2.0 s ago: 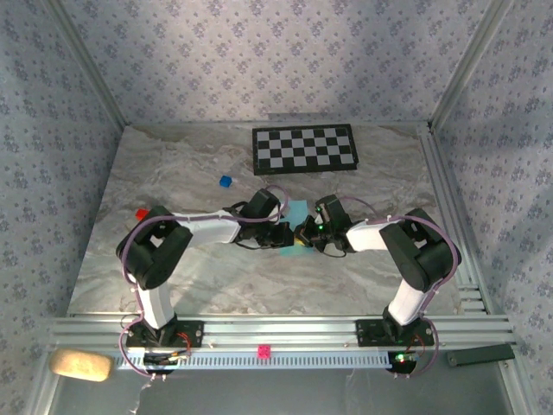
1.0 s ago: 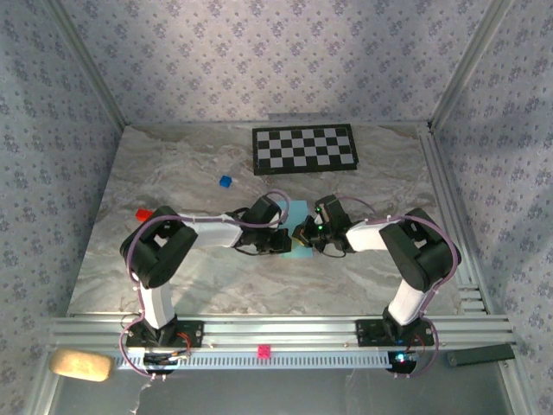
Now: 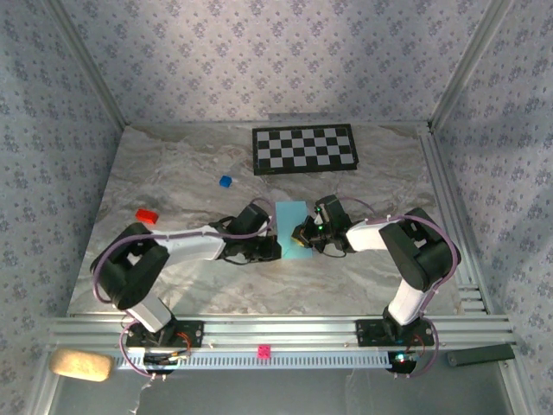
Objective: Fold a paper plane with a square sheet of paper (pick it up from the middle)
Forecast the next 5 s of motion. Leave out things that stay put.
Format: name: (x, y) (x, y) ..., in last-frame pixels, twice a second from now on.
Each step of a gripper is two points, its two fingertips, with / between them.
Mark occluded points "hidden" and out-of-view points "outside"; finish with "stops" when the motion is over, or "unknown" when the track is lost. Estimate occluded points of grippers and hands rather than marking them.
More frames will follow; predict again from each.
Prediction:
robot's left gripper: (279, 256)/(280, 256) (290, 246)/(290, 246) (287, 250)/(287, 250) (286, 250)/(286, 250) (286, 250)/(286, 250) (286, 250)/(286, 250) (287, 248)/(288, 248) (293, 246)/(295, 246) (285, 255)/(287, 255) (276, 263)/(277, 263) (281, 238)/(282, 238)
robot's right gripper: (293, 237)/(293, 237) (293, 237)/(293, 237) (293, 237)/(293, 237) (292, 234)/(292, 234) (315, 219)/(316, 220) (297, 229)/(297, 229) (300, 234)/(300, 234) (300, 234)/(300, 234) (300, 234)/(300, 234) (301, 234)/(301, 234) (299, 227)/(302, 229)

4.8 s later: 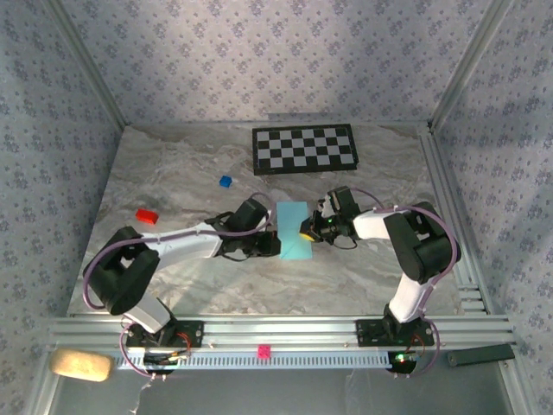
light blue folded paper: (294, 230) (294, 230) (294, 230) (294, 230) (294, 228) (293, 227) (293, 228) (293, 228) (294, 228) (303, 222) (315, 217)
robot's left gripper: (278, 250)/(279, 250) (285, 228)/(287, 228) (281, 234)/(283, 234) (281, 234)/(282, 234) (281, 234)/(282, 234) (282, 235)/(282, 235) (282, 235)/(282, 235) (283, 235)/(283, 235) (281, 236)/(283, 236) (268, 220)/(271, 220) (218, 207)/(239, 202)
robot's right gripper: (299, 232)/(301, 233) (304, 223)/(311, 226) (305, 242)/(311, 246) (306, 251)/(312, 255) (297, 242)/(305, 248) (296, 230)/(304, 236) (298, 227)/(303, 232) (302, 227)/(305, 230) (302, 229)/(303, 229) (309, 221)/(309, 222) (321, 215)/(322, 215)

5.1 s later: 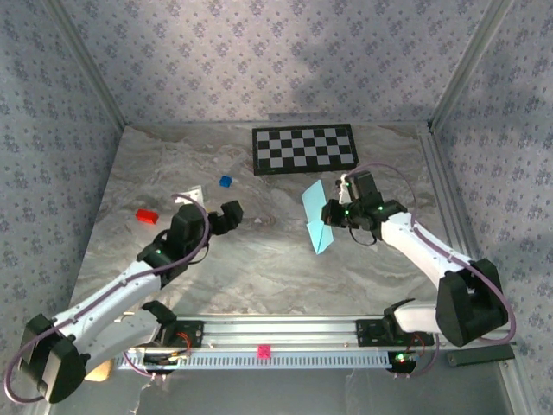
light blue folded paper: (317, 216) (330, 218) (334, 221) (307, 227) (294, 231) stops
robot's left gripper: (209, 210)/(236, 203) (202, 219)/(228, 209) (205, 223)/(231, 213) (199, 221)/(225, 210) (210, 225)/(232, 216) (253, 230)/(265, 226) (265, 231)/(274, 227) (269, 238)/(278, 233) (274, 237)/(282, 234) stops
robot's right gripper: (323, 215)/(324, 215) (331, 214)/(331, 214) (338, 217)/(338, 217) (297, 224)/(299, 223) (292, 221)/(303, 221) (309, 227)/(310, 228) (302, 232)/(303, 232) stops

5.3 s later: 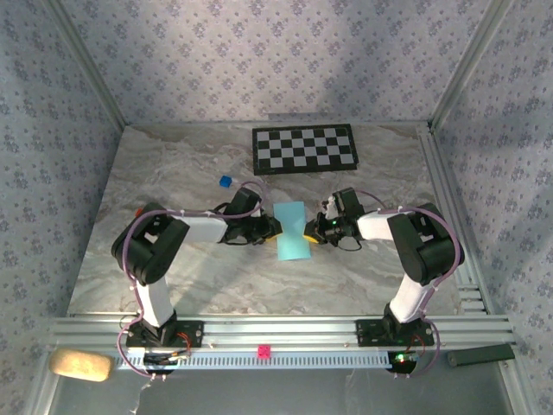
robot's left gripper: (277, 235)/(281, 232) (277, 233)/(282, 230) (277, 233)/(282, 229) (278, 230)/(284, 225) (281, 228)/(287, 223) (287, 225)/(294, 220) (287, 217)/(294, 213) (280, 228)/(282, 227) (279, 229)/(280, 228) (273, 227)/(273, 227) (274, 227)/(274, 227)
robot's right gripper: (303, 235)/(304, 236) (303, 235)/(305, 236) (303, 235)/(305, 236) (303, 235)/(305, 236) (303, 235)/(305, 236) (303, 235)/(305, 236) (303, 235)/(305, 236) (303, 235)/(306, 236) (304, 230)/(310, 234) (283, 244)/(297, 237) (271, 265)/(281, 248)

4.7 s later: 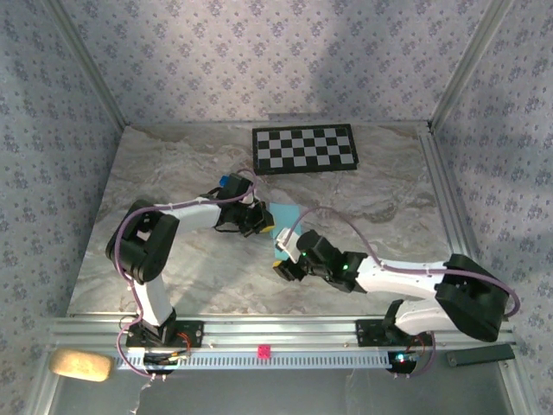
robot's left gripper: (274, 226)/(274, 226) (274, 227)/(274, 226) (274, 226)/(274, 225) (274, 225)/(274, 225) (268, 227)/(276, 222) (256, 217)/(265, 212) (272, 210)/(276, 209) (276, 225)/(279, 224) stops
robot's right gripper: (276, 262)/(287, 248) (273, 261)/(283, 246) (276, 254)/(281, 247) (279, 249)/(281, 247) (281, 248)/(281, 247) (276, 244)/(276, 244) (272, 249)/(272, 248) (273, 249)/(273, 249) (280, 246)/(280, 246) stops

